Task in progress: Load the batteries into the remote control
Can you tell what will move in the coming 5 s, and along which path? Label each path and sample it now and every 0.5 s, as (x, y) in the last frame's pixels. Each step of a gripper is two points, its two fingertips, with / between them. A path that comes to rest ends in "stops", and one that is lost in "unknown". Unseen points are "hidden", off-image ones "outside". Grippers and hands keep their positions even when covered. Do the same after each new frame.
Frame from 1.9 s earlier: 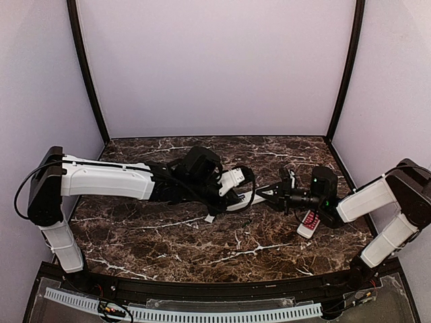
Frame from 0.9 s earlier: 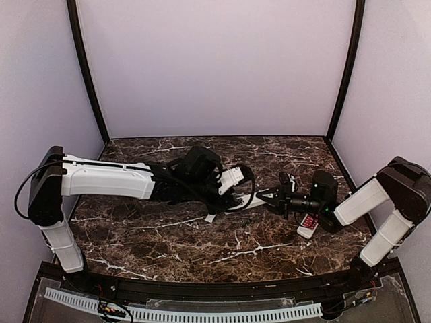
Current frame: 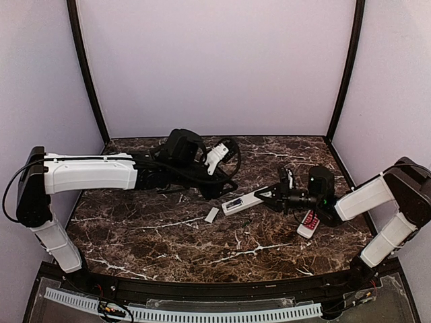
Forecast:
white remote control: (246, 201) (241, 204) (237, 206) (238, 216) (238, 222) (236, 223) (234, 221) (234, 221) (234, 219) (234, 216) (233, 214)
small dark battery: (234, 205) (230, 209) (228, 214) (229, 227) (229, 234) (226, 235) (224, 234) (224, 233) (224, 231) (223, 229) (222, 227)
left gripper: (235, 188)/(237, 186) (228, 205)/(230, 202) (215, 215)/(217, 213) (221, 222)/(223, 220) (225, 227)/(227, 224) (227, 229)/(230, 227) (227, 229)/(229, 226) (227, 229)/(229, 226) (225, 228)/(227, 226) stops
right gripper: (255, 194)/(259, 202) (249, 196)/(254, 203) (243, 196)/(251, 201) (242, 206)/(250, 210) (242, 211)/(251, 215) (242, 211)/(250, 215) (241, 209)/(249, 214) (240, 209)/(249, 213) (240, 207)/(248, 212) (239, 205)/(248, 210) (239, 204)/(247, 208)

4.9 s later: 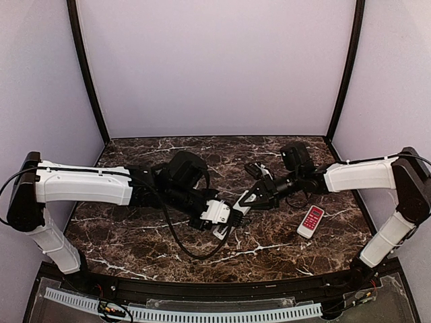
white remote control: (233, 215) (235, 213) (237, 209) (253, 196) (277, 185) (290, 179) (294, 179) (300, 180) stops
small dark battery: (246, 223) (246, 223) (246, 223) (246, 223) (246, 223) (246, 223) (246, 223) hidden (237, 220) hidden (223, 211)
small dark battery: (222, 227) hidden hidden (242, 204) (265, 190) (279, 184) (283, 184) (289, 185) stops
left gripper: (223, 227)/(225, 225) (221, 228)/(223, 225) (222, 222)/(224, 220) (221, 199)/(224, 196) (230, 204)/(234, 201) (238, 219)/(245, 215) (240, 224)/(250, 220) (243, 224)/(249, 221) (238, 221)/(242, 219) (229, 215)/(233, 213) (221, 210)/(226, 208)
right gripper: (239, 204)/(247, 209) (241, 202)/(249, 207) (243, 198)/(251, 203) (259, 186)/(266, 192) (282, 177)/(289, 183) (297, 172)/(302, 178) (300, 173)/(306, 178) (306, 174)/(311, 179) stops

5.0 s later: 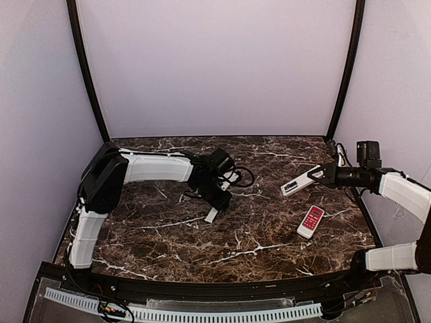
left gripper: (221, 210)/(226, 208) (216, 207)/(222, 203) (212, 208)/(218, 205) (212, 211)/(219, 207) (214, 215)/(221, 211) (220, 217)/(227, 214) (232, 212)/(239, 209) (233, 211)/(241, 207) (226, 209)/(235, 205) (218, 212)/(226, 208) (225, 211)/(232, 208)

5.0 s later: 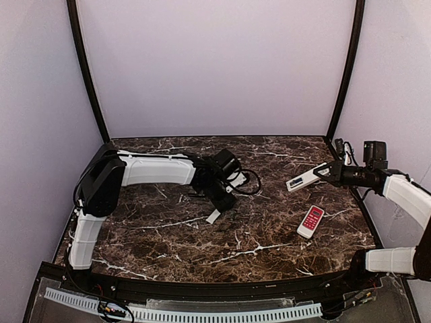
white remote control: (308, 177) (308, 178) (307, 178) (307, 178) (306, 178) (306, 178) (306, 178) (306, 178) (306, 178) (304, 181) (287, 186)
small dark battery: (296, 182) (296, 182) (296, 183) (296, 183) (296, 183) (295, 183) (295, 182) (295, 183) (295, 183) (293, 185) (275, 191)
left gripper: (224, 211)/(232, 208) (233, 211)/(240, 207) (225, 211)/(233, 208) (217, 212)/(225, 208) (209, 213)/(217, 209) (219, 214)/(227, 210) (225, 217)/(232, 214) (225, 219)/(231, 216) (224, 218)/(228, 215) (227, 214)/(230, 212) (234, 193)/(237, 191)
right gripper: (313, 172)/(319, 178) (313, 172)/(319, 178) (313, 172)/(318, 178) (313, 172)/(318, 178) (312, 172)/(318, 178) (312, 172)/(318, 178) (312, 172)/(318, 178) (312, 172)/(318, 178) (312, 173)/(318, 179) (311, 174)/(316, 181) (295, 180)/(300, 186)

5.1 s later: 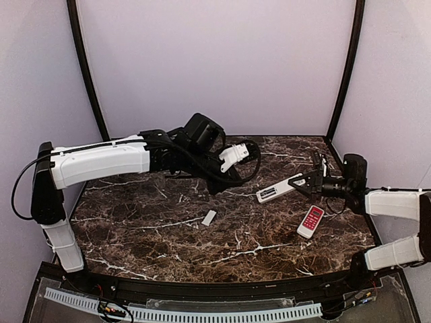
white remote control: (280, 188) (258, 192) (255, 190) (254, 191) (253, 194) (252, 197) (251, 197) (250, 201) (250, 206) stops
small dark battery: hidden hidden hidden hidden hidden (239, 202) (238, 202) (238, 209) (240, 214) hidden hidden
small dark battery: (268, 193) (246, 196) (243, 193) hidden hidden (239, 200) (237, 200) (237, 207) (239, 213) hidden hidden
left gripper: (236, 185)/(239, 182) (240, 196)/(242, 194) (240, 196)/(242, 193) (241, 197)/(243, 194) (242, 199)/(244, 196) (234, 202)/(236, 199) (215, 202)/(217, 200) (218, 224)/(221, 221) (225, 225)/(227, 222) (230, 224)/(232, 222) (233, 223)/(235, 221)
right gripper: (288, 182)/(293, 188) (266, 185)/(271, 192) (263, 183)/(268, 190) (261, 184)/(267, 191) (260, 187)/(266, 194) (260, 189)/(265, 196) (259, 190)/(265, 196) (258, 192)/(264, 198) (257, 195)/(263, 202) (254, 197)/(262, 203) (253, 197)/(260, 203)

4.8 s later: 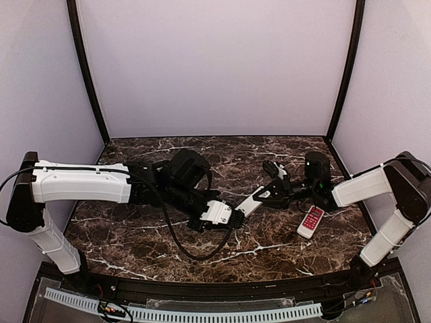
white remote control: (248, 208) (247, 207) (246, 206) (245, 210) (244, 213) stops
right gripper: (253, 197)/(261, 203) (252, 197)/(259, 203) (251, 197)/(258, 203) (249, 200)/(257, 206) (250, 202)/(257, 208) stops

